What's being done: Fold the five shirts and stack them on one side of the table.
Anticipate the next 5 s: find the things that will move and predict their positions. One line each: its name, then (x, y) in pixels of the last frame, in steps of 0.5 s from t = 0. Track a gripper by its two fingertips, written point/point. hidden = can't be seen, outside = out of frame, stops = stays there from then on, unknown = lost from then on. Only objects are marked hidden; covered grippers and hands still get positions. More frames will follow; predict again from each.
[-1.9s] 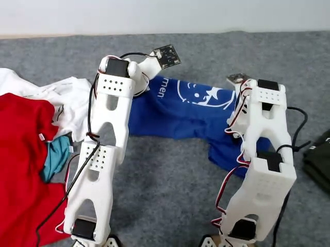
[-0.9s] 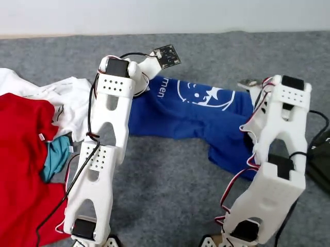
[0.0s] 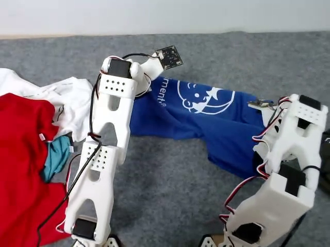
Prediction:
left gripper: (140, 98)/(143, 100) (135, 101)/(137, 105) (131, 105)/(133, 109) (128, 109)/(129, 112) (124, 112)/(126, 116) (104, 103)/(107, 106) (79, 91)/(84, 92) (78, 90)/(83, 91) (77, 90)/(82, 91) (78, 90)/(82, 91) (79, 93)/(83, 94)
right gripper: (257, 162)/(260, 164) (261, 158)/(264, 160) (263, 157)/(266, 158) (263, 157)/(266, 158) (263, 156)/(266, 158) (248, 149)/(251, 150) (228, 140)/(232, 140) (226, 150)/(230, 150) (223, 153)/(227, 153) (218, 150)/(221, 150) (211, 154)/(214, 154)

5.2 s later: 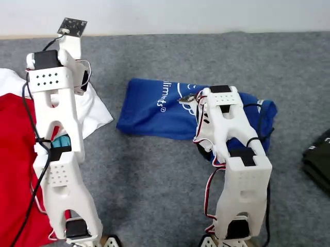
left gripper: (79, 94)/(84, 95) (79, 94)/(84, 95) (79, 94)/(84, 95) (80, 94)/(85, 95) (107, 94)/(111, 95) (133, 94)/(137, 96) (137, 102)/(141, 104) (132, 98)/(136, 100) (138, 98)/(141, 100) (132, 100)/(135, 103) (129, 93)/(132, 96)
right gripper: (208, 156)/(211, 155) (207, 160)/(211, 159) (208, 164)/(212, 164) (211, 152)/(215, 152) (242, 145)/(246, 146) (273, 138)/(277, 139) (300, 162)/(303, 165) (304, 168)/(307, 171) (304, 168)/(307, 171) (304, 168)/(307, 171) (301, 164)/(304, 167)

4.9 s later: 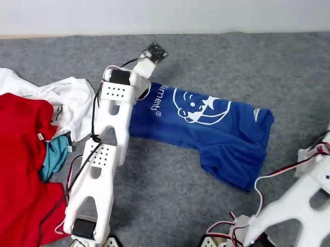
blue printed T-shirt: (200, 128) (200, 128) (200, 128) (200, 128) (204, 123) stops
left gripper: (129, 96)/(133, 99) (128, 82)/(132, 84) (106, 74)/(111, 75) (91, 71)/(95, 72) (86, 64)/(90, 65) (84, 62)/(89, 63) stops
right gripper: (303, 169)/(306, 172) (291, 145)/(295, 148) (262, 121)/(266, 122) (249, 115)/(253, 116) (255, 103)/(258, 104) (256, 105)/(260, 106) (257, 122)/(260, 123) (257, 147)/(260, 148) (262, 157)/(265, 159) (268, 156)/(271, 157) (259, 155)/(262, 157)

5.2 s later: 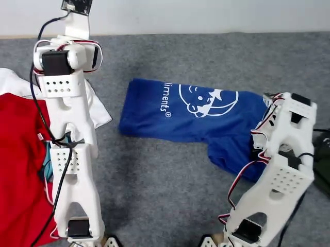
left gripper: (84, 62)/(88, 63) (93, 62)/(97, 63) (109, 64)/(114, 65) (171, 91)/(175, 94) (212, 129)/(215, 133) (217, 148)/(217, 155) (217, 152)/(217, 158) (218, 154)/(218, 157) (217, 146)/(217, 149) (213, 135)/(213, 139) (209, 124)/(210, 127)
right gripper: (255, 155)/(258, 156) (262, 150)/(266, 152) (281, 151)/(284, 153) outside (311, 238)/(312, 242) (296, 236)/(298, 240) (293, 235)/(295, 239) (294, 235)/(295, 239) (297, 238)/(299, 242) stops

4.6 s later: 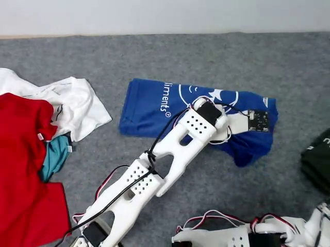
left gripper: (212, 133)/(212, 136) (208, 122)/(209, 125) (206, 121)/(207, 125) (212, 131)/(213, 137) (220, 145)/(220, 151) (232, 150)/(233, 156) (236, 153)/(236, 159) (235, 150)/(236, 156) (231, 135)/(232, 141) (220, 119)/(223, 124) (211, 113)/(215, 118)
right gripper: (298, 240)/(300, 244) (298, 240)/(300, 244) (298, 240)/(300, 244) (295, 235)/(296, 239) (293, 232)/(295, 236) (302, 239)/(303, 243) (305, 241)/(306, 245) stops

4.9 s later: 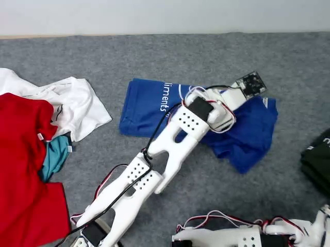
left gripper: (215, 115)/(219, 120) (197, 108)/(201, 113) (170, 95)/(175, 98) (137, 89)/(143, 91) (97, 94)/(103, 95) (55, 103)/(62, 103) (40, 108)/(46, 107) (40, 108)/(46, 107) (40, 108)/(46, 107) (42, 107)/(48, 106) (45, 107)/(51, 105)
right gripper: (305, 242)/(306, 246) (301, 239)/(303, 243) (293, 224)/(295, 228) (290, 191)/(294, 194) (273, 167)/(277, 169) (243, 163)/(247, 164) (230, 159)/(235, 160) (235, 156)/(240, 157) (242, 160)/(246, 161) (248, 166)/(252, 167) (256, 168)/(260, 169)

